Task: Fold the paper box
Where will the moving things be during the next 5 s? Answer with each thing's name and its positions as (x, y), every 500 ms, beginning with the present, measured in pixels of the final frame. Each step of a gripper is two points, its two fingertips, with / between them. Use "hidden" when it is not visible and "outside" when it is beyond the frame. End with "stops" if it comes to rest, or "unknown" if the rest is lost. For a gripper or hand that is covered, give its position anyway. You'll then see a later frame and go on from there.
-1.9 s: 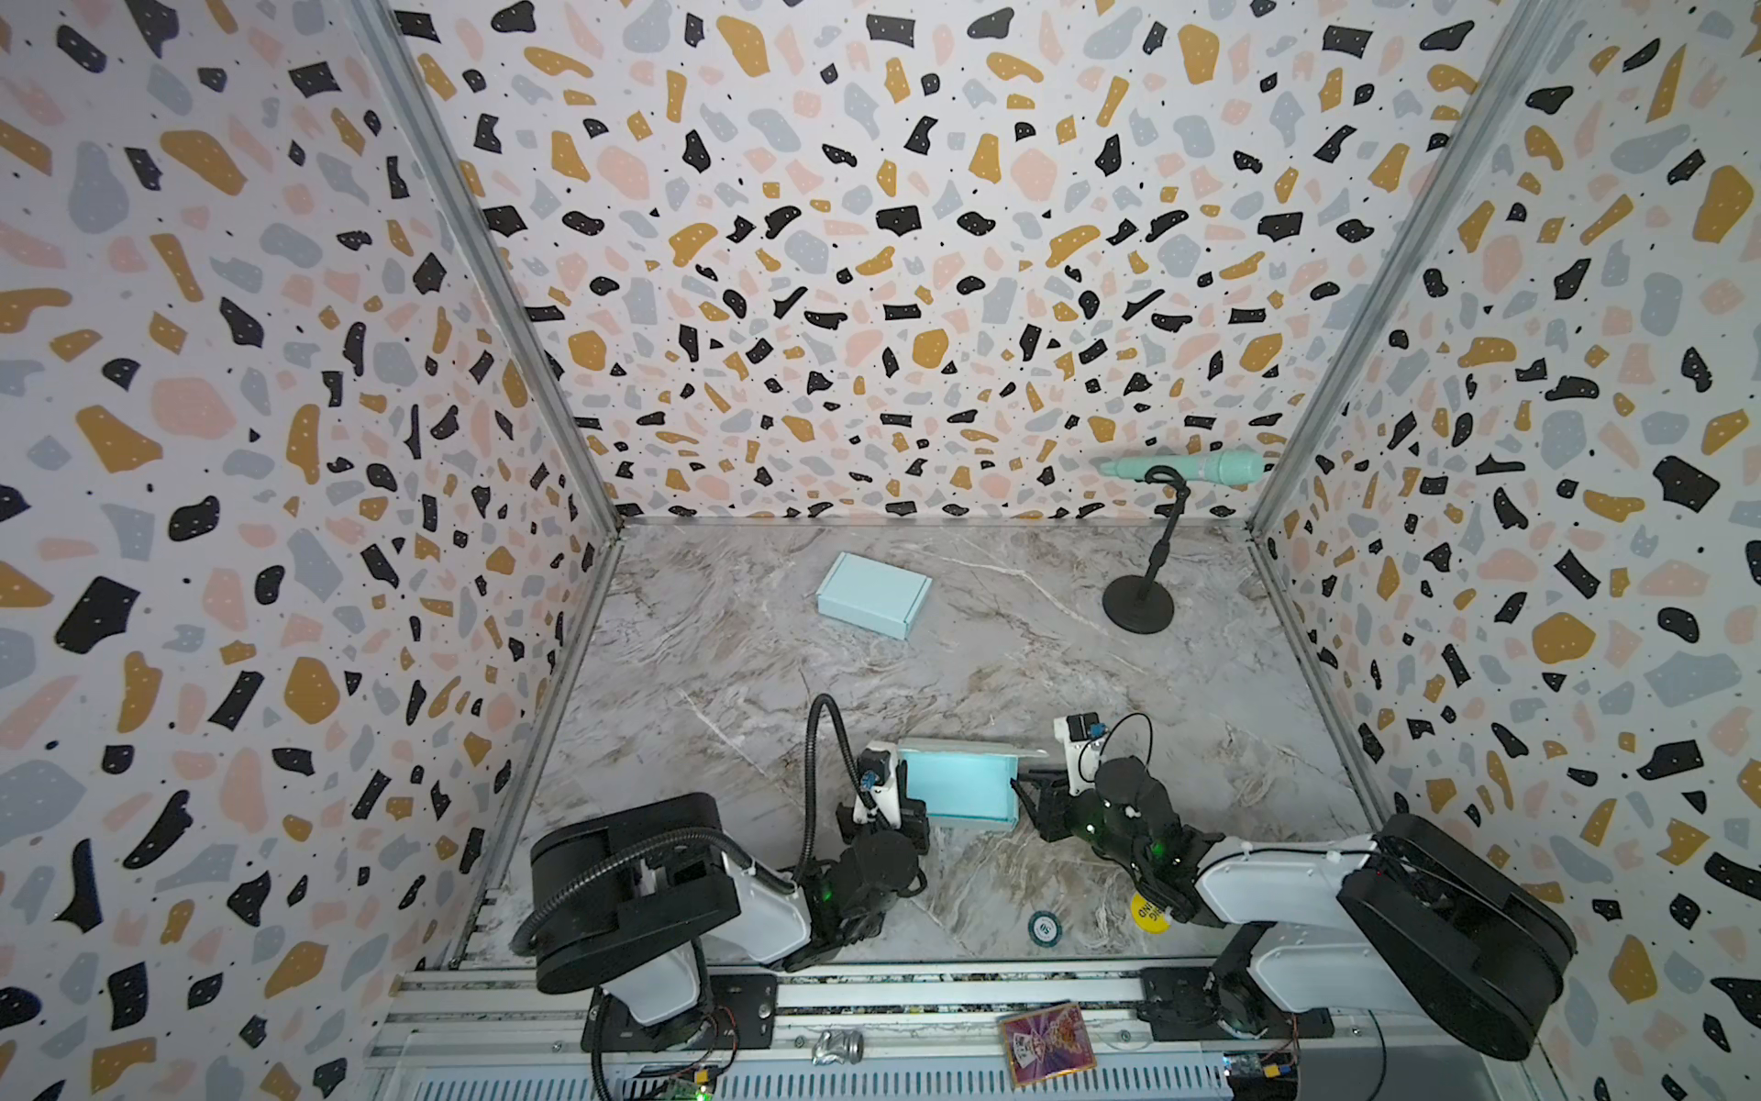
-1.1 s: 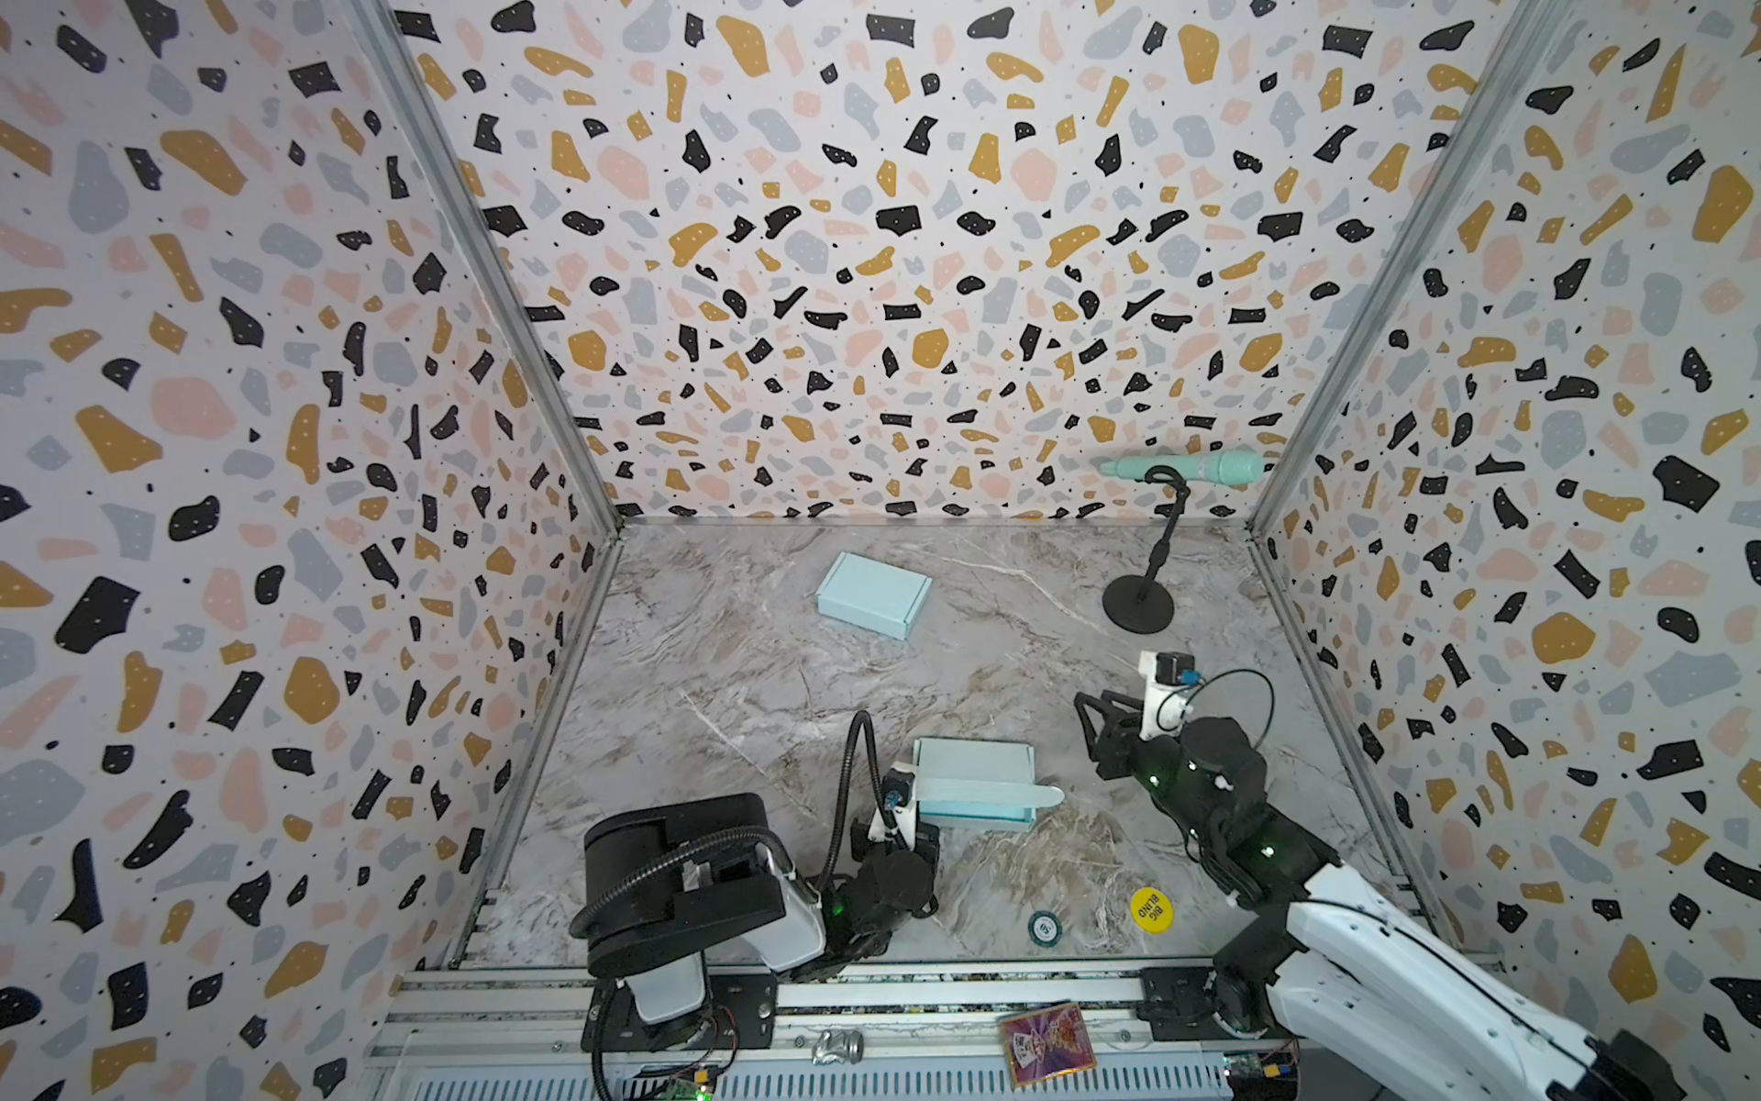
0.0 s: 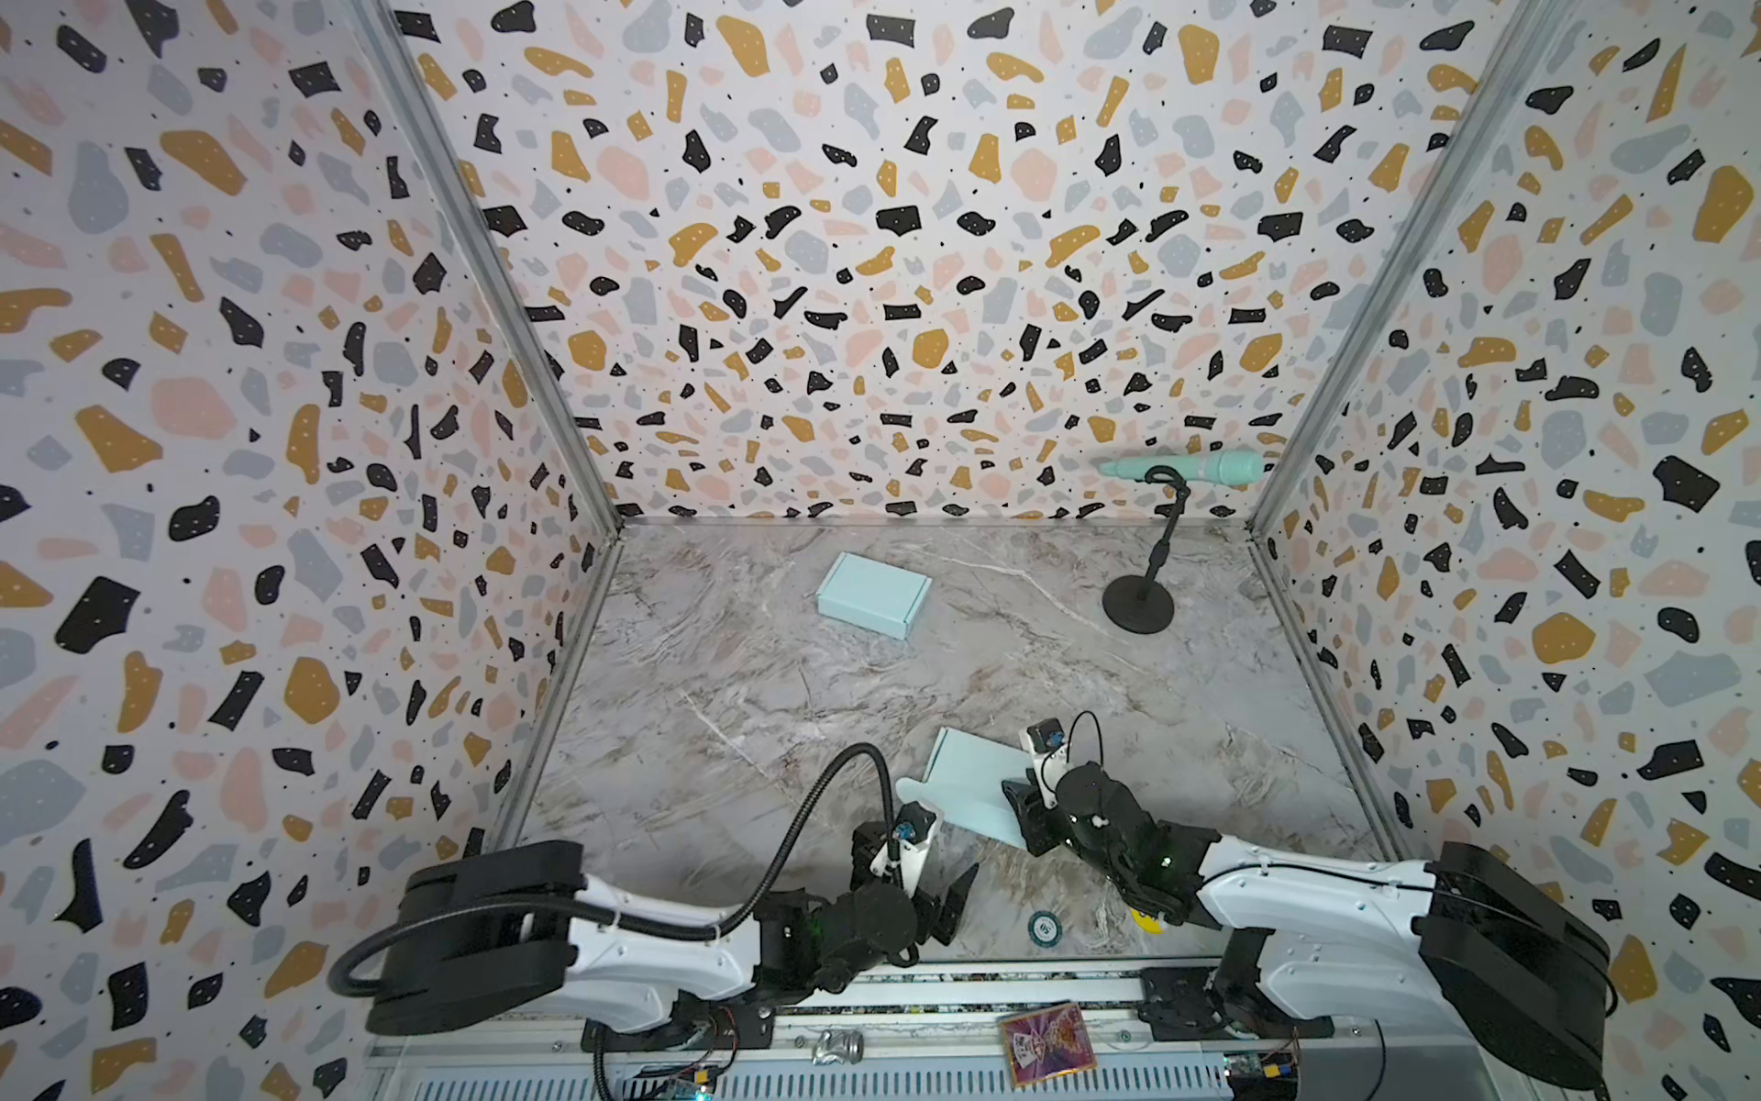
robot's left gripper: (910, 820)/(974, 864) (880, 738)/(947, 749) (899, 759)/(944, 769) (909, 768)/(943, 775) (909, 775)/(938, 781) (908, 779)/(935, 784) (886, 780)/(917, 785) (898, 787)/(934, 796) (894, 816)/(930, 823) (904, 826)/(940, 832) (910, 833)/(945, 840)
robot's right gripper: (1001, 784)/(1022, 774) (1000, 788)/(1020, 777) (1004, 789)/(1023, 779) (1030, 768)/(1056, 762) (1022, 806)/(1046, 802) (1009, 791)/(1030, 787) (999, 773)/(1027, 765) (1001, 800)/(1038, 785) (1003, 819)/(1039, 806) (997, 828)/(1031, 817) (989, 831)/(1020, 821)

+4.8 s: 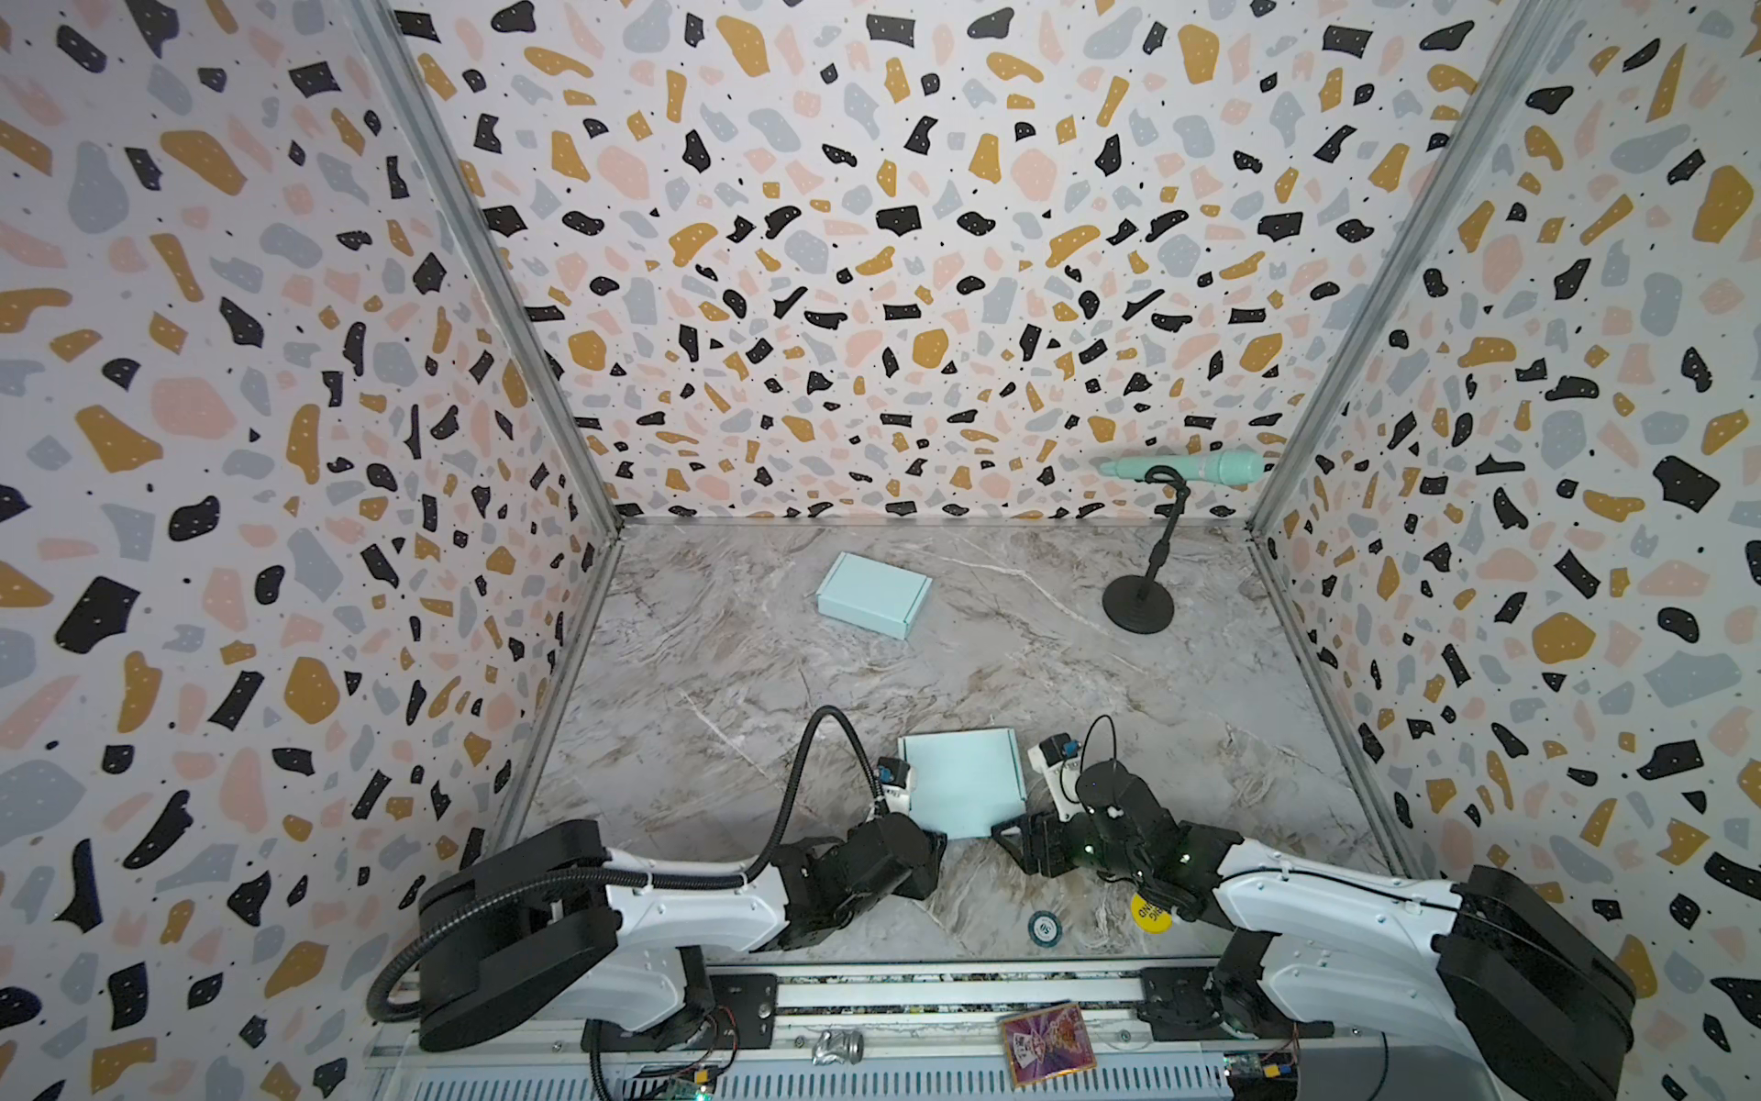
light blue paper box: (963, 782) (964, 781) (966, 779) (965, 775) (962, 771) (960, 768) (960, 765) (960, 761) (957, 758) stops
robot's left gripper: (909, 832)/(944, 839) (913, 832)/(945, 838) (911, 831)/(939, 836) (904, 816)/(930, 820) (894, 813)/(920, 817) (909, 813)/(933, 817) (907, 804)/(927, 806) (903, 802)/(934, 806) (904, 800)/(934, 804) (903, 798)/(928, 801) (887, 788)/(921, 792)
robot's right gripper: (990, 831)/(1022, 821) (993, 830)/(1022, 821) (997, 826)/(1024, 817) (998, 823)/(1024, 814) (995, 819)/(1021, 810) (992, 816)/(1017, 806) (991, 813)/(1016, 804) (989, 812)/(1015, 802) (983, 806)/(1009, 795) stops

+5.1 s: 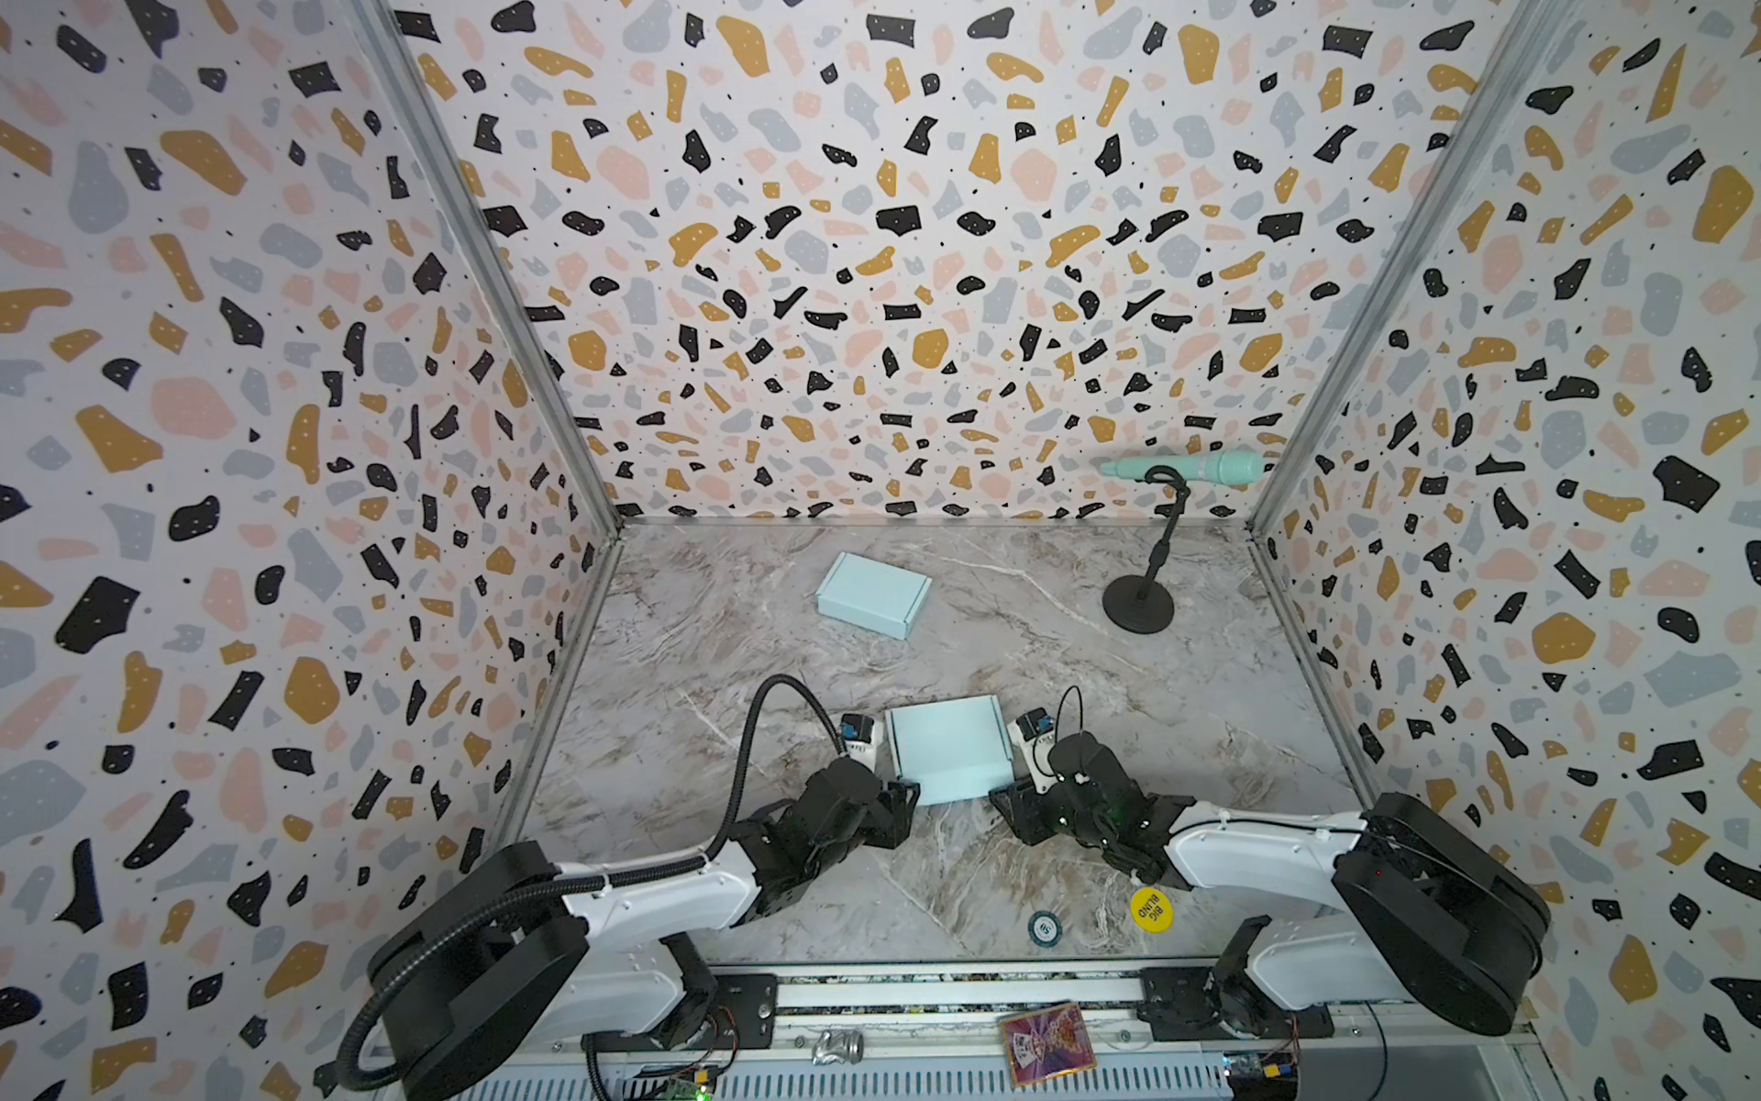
robot's left gripper: (881, 783)/(916, 787) (871, 721)/(911, 724) (884, 712)/(919, 715) (875, 735)/(915, 740) (879, 680)/(926, 687) (892, 684)/(932, 693) (898, 730)/(938, 740) (904, 747)/(943, 755) (900, 761)/(938, 765) (899, 783)/(944, 788) (891, 736)/(937, 740)
robot's right gripper: (989, 792)/(1011, 783) (987, 788)/(1008, 779) (985, 759)/(1007, 752) (984, 748)/(1007, 741) (994, 750)/(1018, 742) (1004, 760)/(1027, 752) (1004, 782)/(1025, 774) (981, 779)/(1000, 771) (963, 774)/(982, 765) (988, 804)/(1007, 796) (1015, 757)/(1031, 754)

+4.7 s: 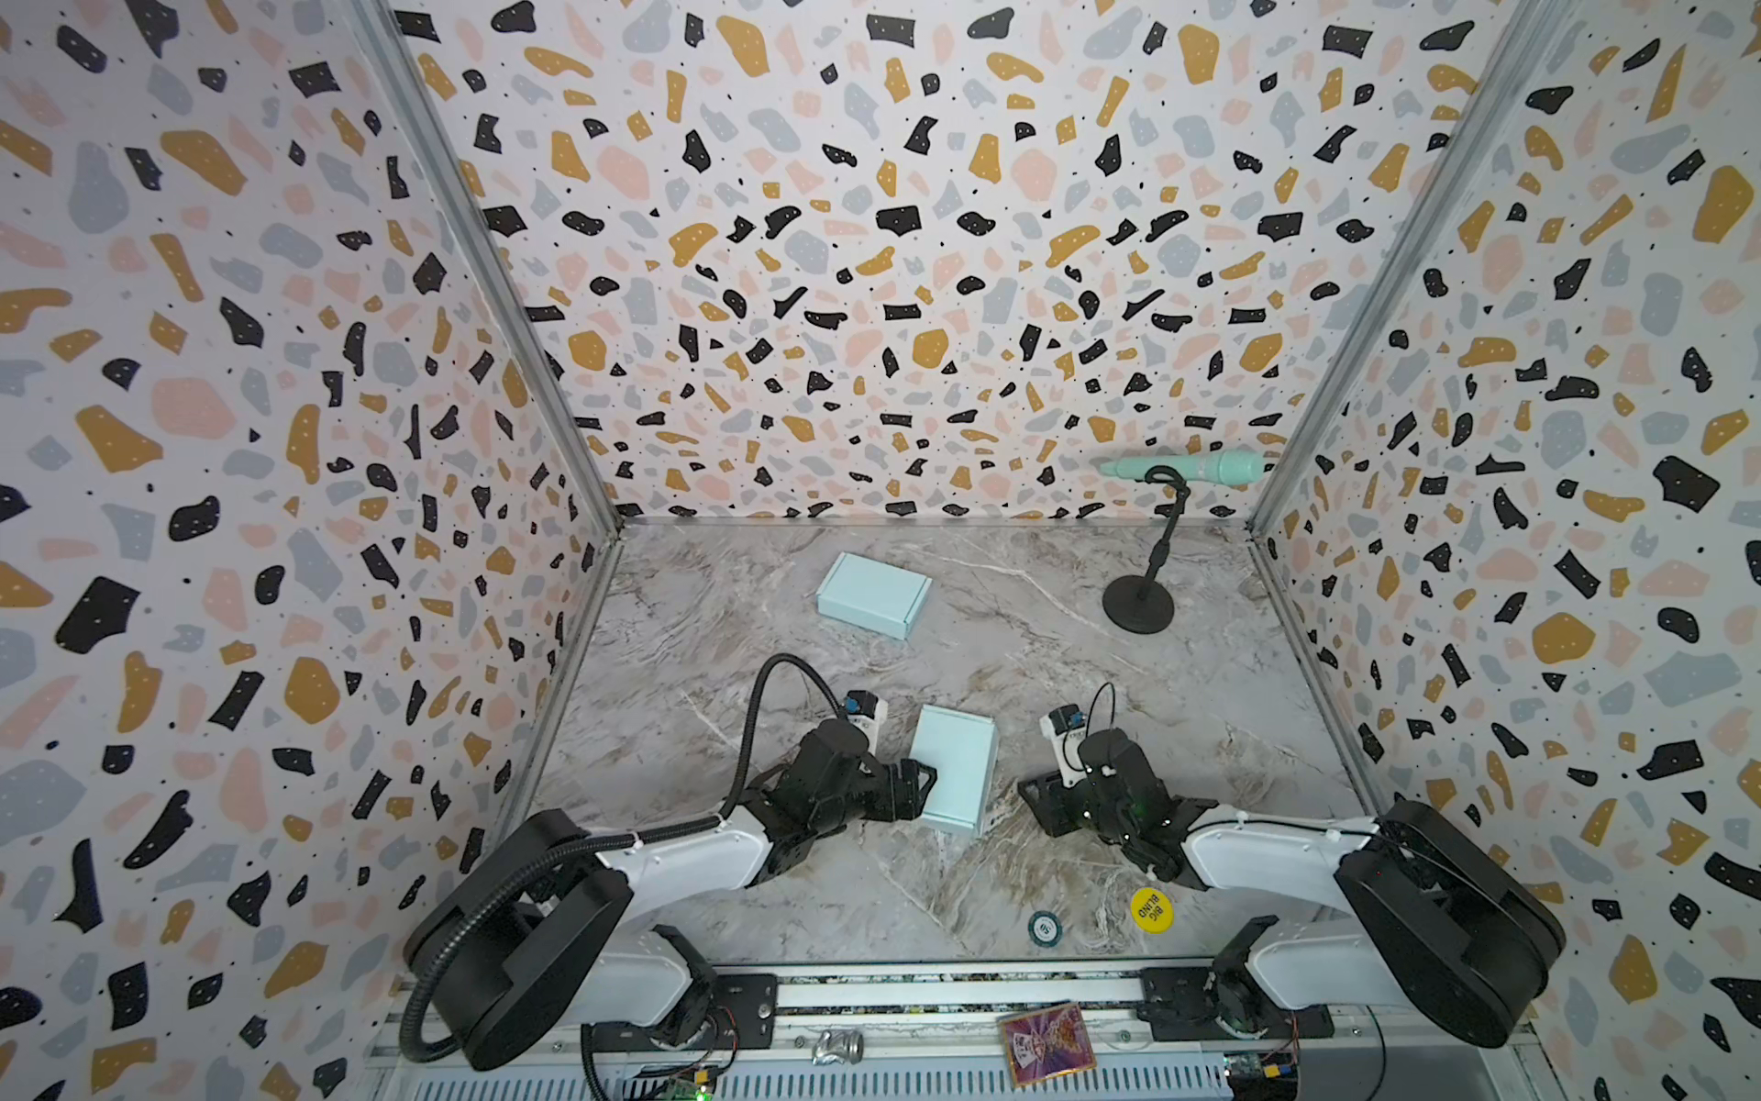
light blue paper box: (949, 765) (947, 768) (949, 762) (949, 765) (949, 764) (947, 763) (952, 771) (952, 771) (947, 771) (949, 771) (980, 724)
robot's left gripper: (884, 771)/(934, 775) (910, 725)/(951, 729) (920, 735)/(956, 738) (908, 728)/(955, 733) (889, 786)/(933, 791) (905, 796)/(942, 800) (891, 785)/(933, 786) (873, 784)/(924, 787) (903, 822)/(949, 820) (913, 818)/(948, 814) (933, 749)/(961, 746)
robot's right gripper: (1017, 784)/(1036, 779) (1006, 750)/(1021, 747) (987, 733)/(1003, 730) (1015, 749)/(1032, 746) (987, 816)/(1003, 809) (974, 825)/(990, 818) (967, 836)/(984, 828) (992, 753)/(1034, 737) (958, 735)/(994, 713) (975, 752)/(1001, 736) (1010, 735)/(1034, 726)

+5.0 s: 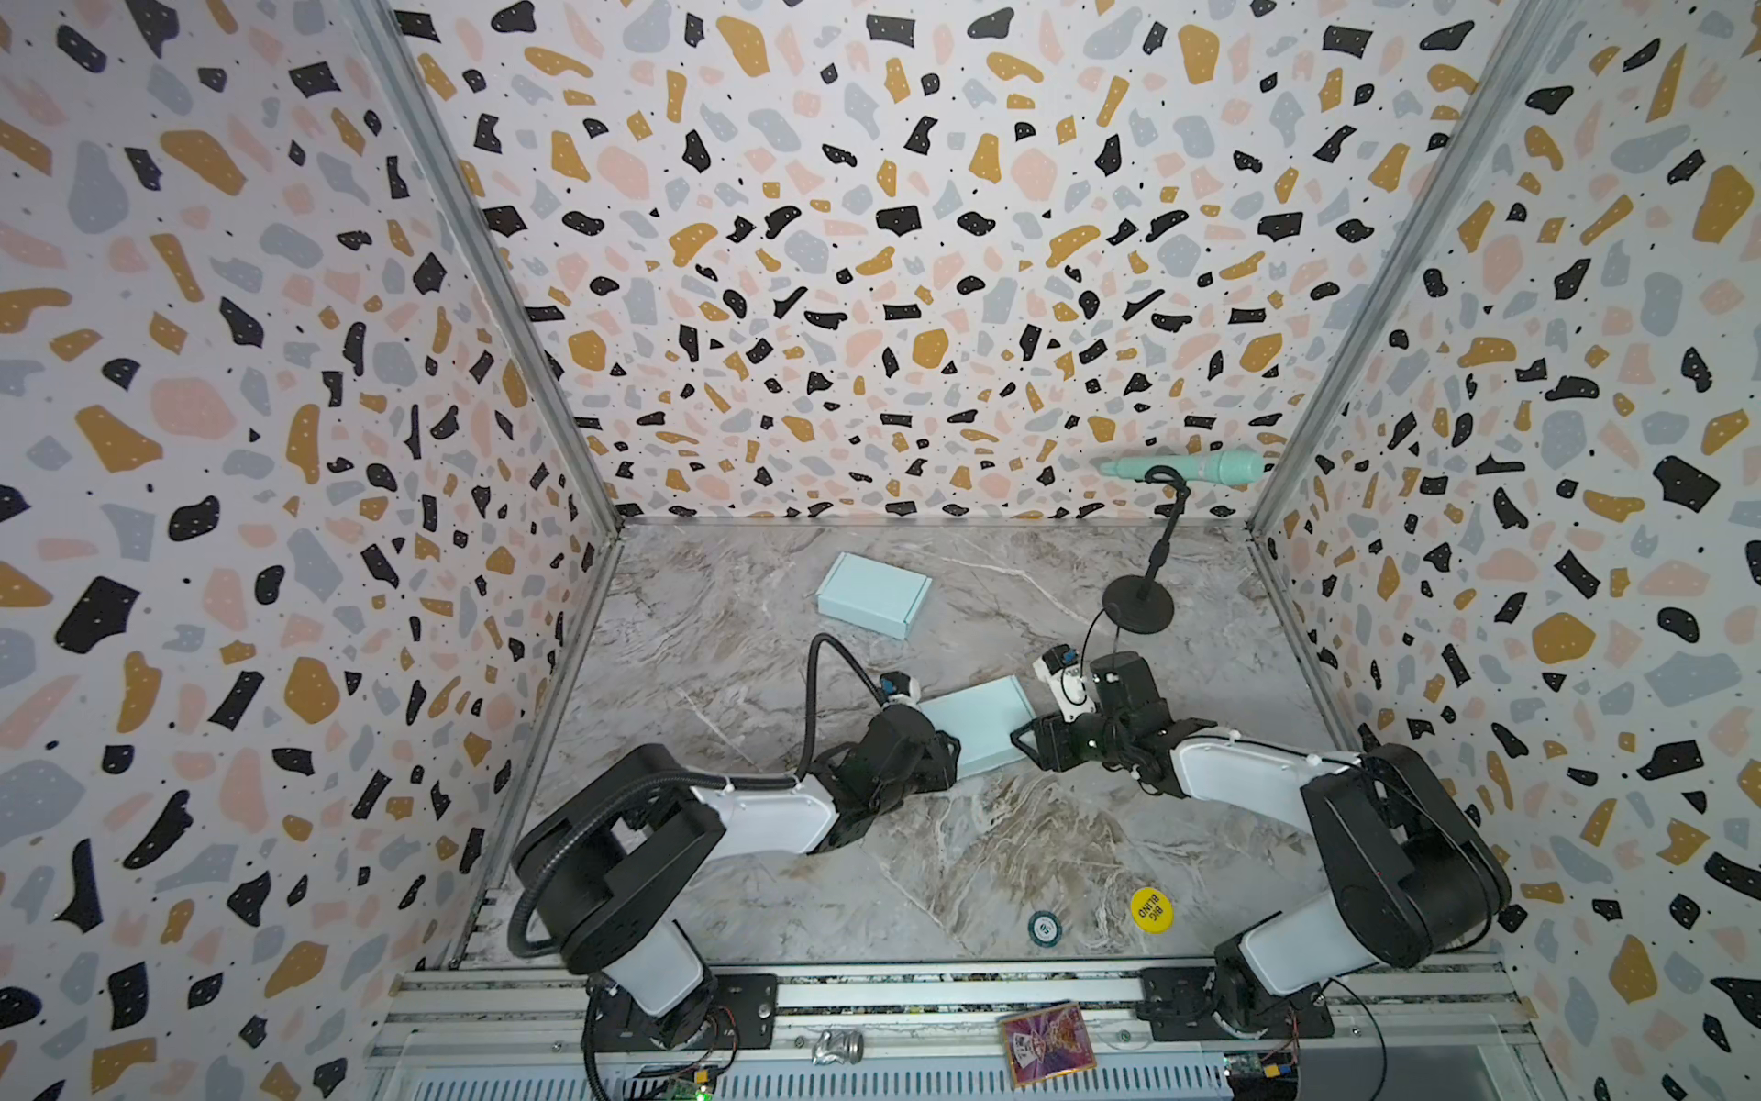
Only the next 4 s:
light blue paper box: (980, 724) (999, 644) (997, 620) stops
robot's left gripper: (933, 749)/(961, 746) (955, 662)/(981, 659) (956, 626)/(988, 622) (922, 638)/(980, 633) (757, 674)/(830, 663) (643, 728)/(718, 700) (642, 707)/(715, 683) stops
robot's right gripper: (1010, 735)/(1034, 726) (1023, 647)/(1048, 644) (1016, 630)/(1048, 629) (1021, 621)/(1070, 614) (1108, 679)/(1172, 677) (1169, 684)/(1242, 691) (1155, 686)/(1225, 688) (1155, 664)/(1223, 667) (1146, 676)/(1212, 672)

